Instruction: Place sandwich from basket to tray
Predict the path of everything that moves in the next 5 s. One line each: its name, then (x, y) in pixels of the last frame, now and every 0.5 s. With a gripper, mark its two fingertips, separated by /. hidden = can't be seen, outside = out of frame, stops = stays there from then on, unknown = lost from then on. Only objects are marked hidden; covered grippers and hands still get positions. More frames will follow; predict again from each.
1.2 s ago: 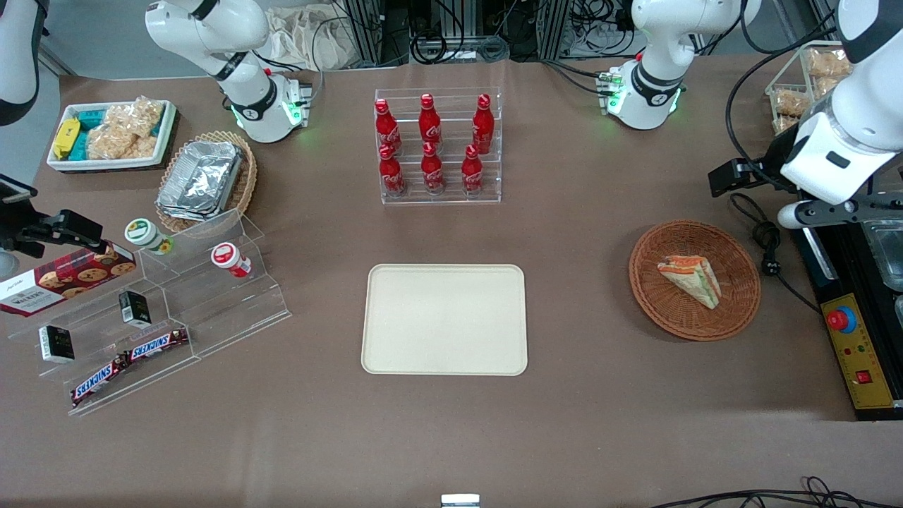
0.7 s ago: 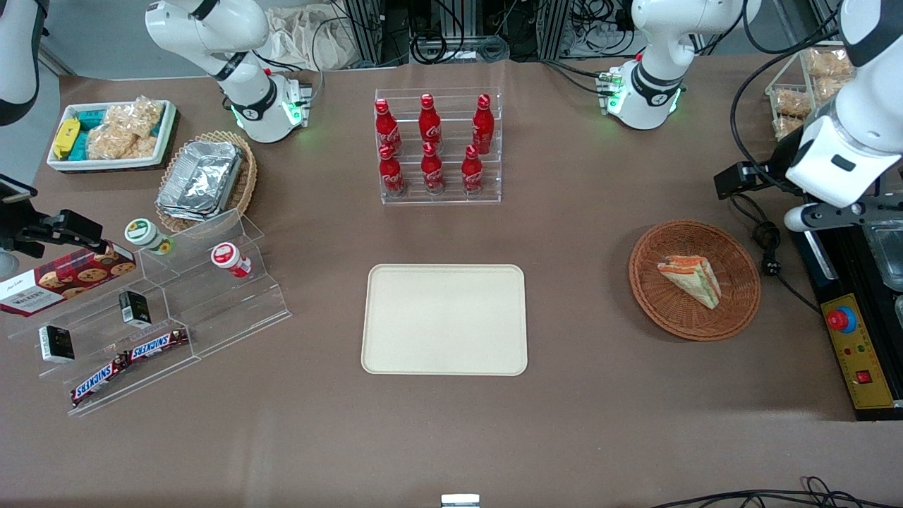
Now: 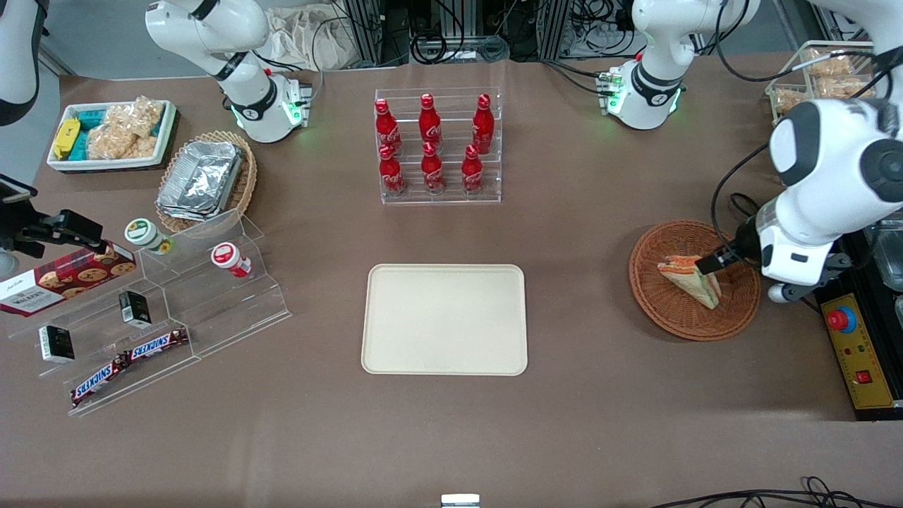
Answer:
wrapped triangular sandwich: (693, 278) (691, 276) (691, 275) (691, 275) (691, 277) (691, 278) (701, 280) (635, 287) (539, 295) (514, 315) (512, 315)
gripper: (705, 274)/(741, 252) (690, 296)/(714, 269) (690, 294)/(712, 265) (706, 296)/(727, 266) (694, 289)/(716, 260) (687, 289)/(702, 270) (703, 287)/(712, 278) (621, 271)/(630, 266) (526, 278)/(535, 276) (504, 301)/(516, 301) (496, 320)/(535, 315)

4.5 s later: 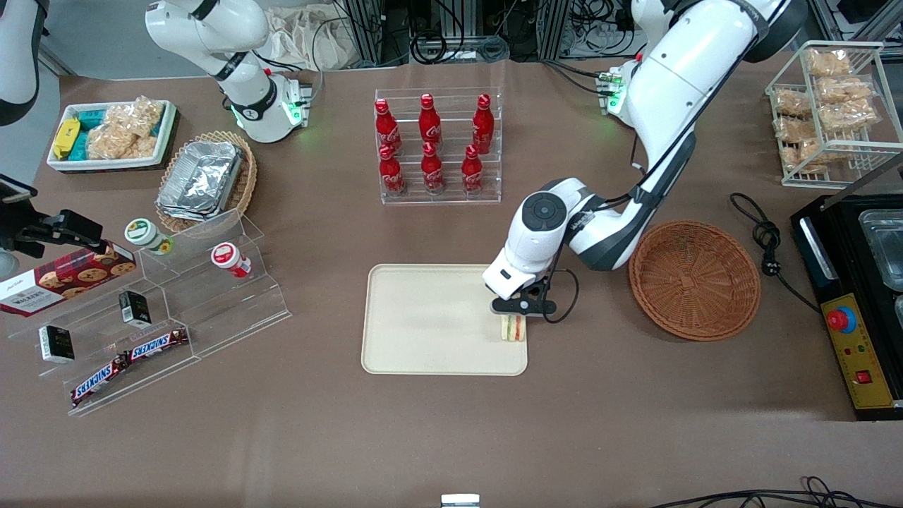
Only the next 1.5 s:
gripper: (504, 302)/(517, 302) (499, 321)/(537, 316) (560, 308)/(604, 296) (662, 236)/(716, 229)

